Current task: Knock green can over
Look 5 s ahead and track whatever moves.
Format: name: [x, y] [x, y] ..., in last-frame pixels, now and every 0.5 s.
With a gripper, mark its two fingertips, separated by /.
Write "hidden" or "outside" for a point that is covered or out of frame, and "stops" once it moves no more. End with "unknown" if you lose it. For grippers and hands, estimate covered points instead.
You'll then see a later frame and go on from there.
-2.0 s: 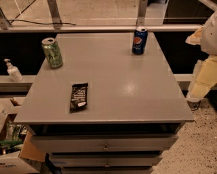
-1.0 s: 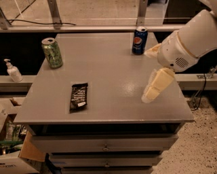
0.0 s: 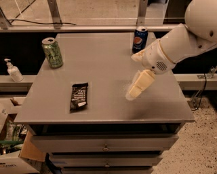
robot gripper: [129, 98]/[132, 57] [119, 92]/[126, 55] [107, 84]/[117, 51] [94, 76]/[107, 48] [80, 72]/[97, 47] [69, 72]/[88, 50] [62, 72]/[83, 50] [56, 69]/[77, 47] [48, 66]/[70, 45] [44, 63]/[63, 45] [44, 57]/[54, 47]

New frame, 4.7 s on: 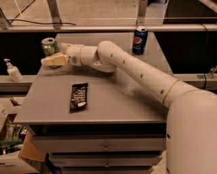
green can: [53, 53] [55, 53] [61, 52] [71, 49] [81, 47] [93, 47] [104, 47] [107, 48] [103, 50] [99, 52] [99, 54]
robot gripper: [42, 62]/[61, 45] [47, 57]/[56, 47] [54, 56]/[62, 47] [64, 54]/[73, 45] [75, 52]/[83, 42] [87, 53]/[93, 43] [100, 54]/[103, 44] [103, 56]/[106, 46] [101, 58]/[102, 47] [99, 60]/[100, 49] [99, 62]/[100, 51]

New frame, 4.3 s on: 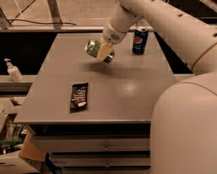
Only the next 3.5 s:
green can: [100, 51] [99, 53] [98, 55] [98, 57] [97, 61] [97, 66] [99, 68] [98, 68]
robot gripper: [99, 59]/[100, 48] [99, 61]/[100, 50] [99, 64]/[100, 52] [98, 66]/[99, 54] [100, 69]/[97, 48] [100, 73]/[95, 41] [100, 73]/[98, 41] [104, 75]/[111, 43]

